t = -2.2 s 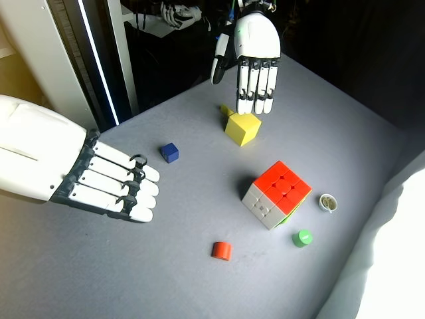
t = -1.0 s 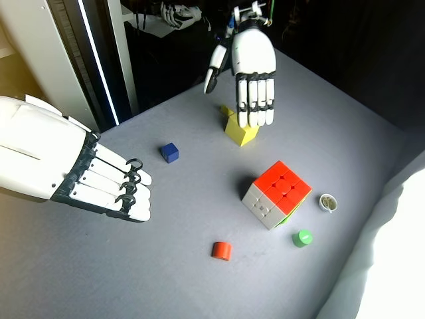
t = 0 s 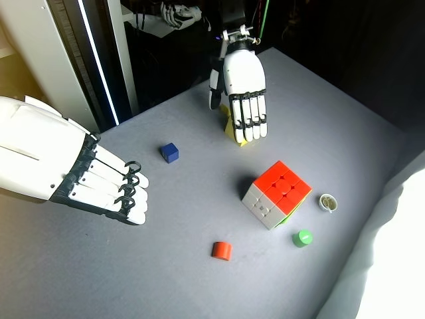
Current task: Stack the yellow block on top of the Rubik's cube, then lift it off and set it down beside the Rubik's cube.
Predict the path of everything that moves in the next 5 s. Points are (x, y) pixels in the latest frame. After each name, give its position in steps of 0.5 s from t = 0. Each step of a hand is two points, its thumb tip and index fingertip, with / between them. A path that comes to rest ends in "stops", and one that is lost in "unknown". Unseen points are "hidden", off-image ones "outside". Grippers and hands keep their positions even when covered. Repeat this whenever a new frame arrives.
yellow block: (243, 127) (243, 127) (243, 127) (243, 126) (242, 127) (242, 128) (254, 128) (267, 133) (273, 141) (272, 151) (271, 160)
right robot hand: (212, 108)/(240, 142) (226, 113)/(253, 146) (227, 115)/(251, 148) (233, 115)/(248, 148) (236, 115)/(246, 148) (238, 116)/(244, 148) (249, 114)/(258, 149) (261, 118)/(273, 156) (267, 125)/(279, 165) (266, 134)/(277, 175) (266, 143)/(276, 185)

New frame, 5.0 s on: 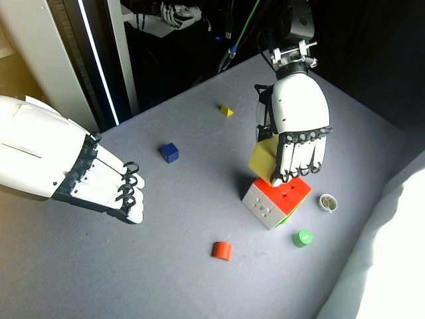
yellow block: (271, 160) (282, 162) (293, 165) (298, 168) (301, 171) (302, 175) (300, 179) (293, 182) stops
right robot hand: (266, 143)/(276, 185) (276, 145)/(287, 187) (287, 148)/(299, 189) (293, 151)/(304, 192) (297, 153)/(304, 195) (299, 156)/(304, 199) (298, 159)/(299, 203) (289, 163)/(290, 206) (287, 165)/(290, 210) (287, 165)/(290, 210) (286, 166)/(292, 213)

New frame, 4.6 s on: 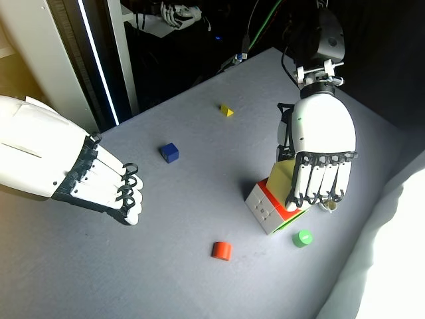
yellow block: (292, 185) (292, 184) (291, 183) (289, 181) (287, 178) stops
left robot hand: (96, 142)/(141, 186) (96, 142)/(141, 186) (96, 142)/(141, 186) (96, 142)/(141, 186) (96, 142)/(141, 187) (100, 144)/(143, 190) (104, 142)/(155, 216) (97, 173)/(159, 248) (87, 213)/(159, 276) (106, 213)/(187, 267) (172, 184)/(245, 225)
right robot hand: (287, 165)/(290, 210) (285, 166)/(293, 214) (280, 167)/(294, 217) (270, 167)/(292, 218) (260, 167)/(290, 218) (243, 161)/(298, 221) (244, 154)/(314, 217) (257, 150)/(327, 205) (269, 145)/(338, 193) (272, 137)/(337, 178) (264, 123)/(323, 162)

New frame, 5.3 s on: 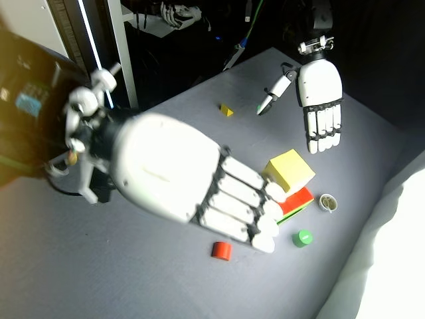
yellow block: (287, 175) (287, 175) (287, 175) (287, 175) (287, 175) hidden hidden hidden (209, 165) (205, 170) (203, 170)
left robot hand: (222, 166)/(284, 197) (275, 169)/(332, 185) (275, 172)/(331, 190) (271, 175)/(329, 196) (272, 175)/(327, 195) (272, 174)/(320, 191) (272, 172)/(312, 186) (240, 167)/(279, 183) (201, 162)/(239, 180) (189, 165)/(224, 184) (187, 165)/(221, 182)
right robot hand: (258, 114)/(313, 153) (246, 104)/(299, 145) (225, 86)/(266, 135) (210, 69)/(239, 123) (204, 63)/(232, 119) (206, 67)/(240, 123) (209, 72)/(247, 127) (206, 69)/(237, 122) (201, 65)/(222, 114) (202, 57)/(217, 104) (206, 56)/(220, 102)

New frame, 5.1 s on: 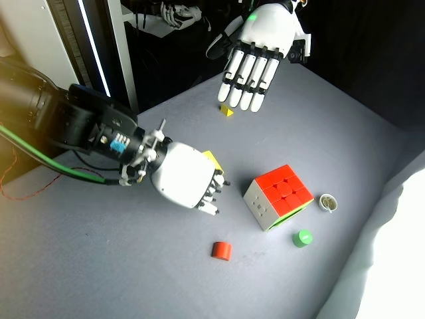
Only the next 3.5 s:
left robot hand: (187, 165)/(220, 182) (186, 163)/(219, 182) (184, 162)/(218, 183) (181, 159)/(218, 185) (179, 157)/(217, 187) (180, 149)/(226, 194) (174, 139)/(223, 199) (159, 136)/(216, 201)
right robot hand: (207, 56)/(221, 101) (206, 56)/(219, 103) (204, 57)/(217, 105) (202, 58)/(216, 106) (200, 58)/(215, 107) (197, 56)/(211, 102) stops

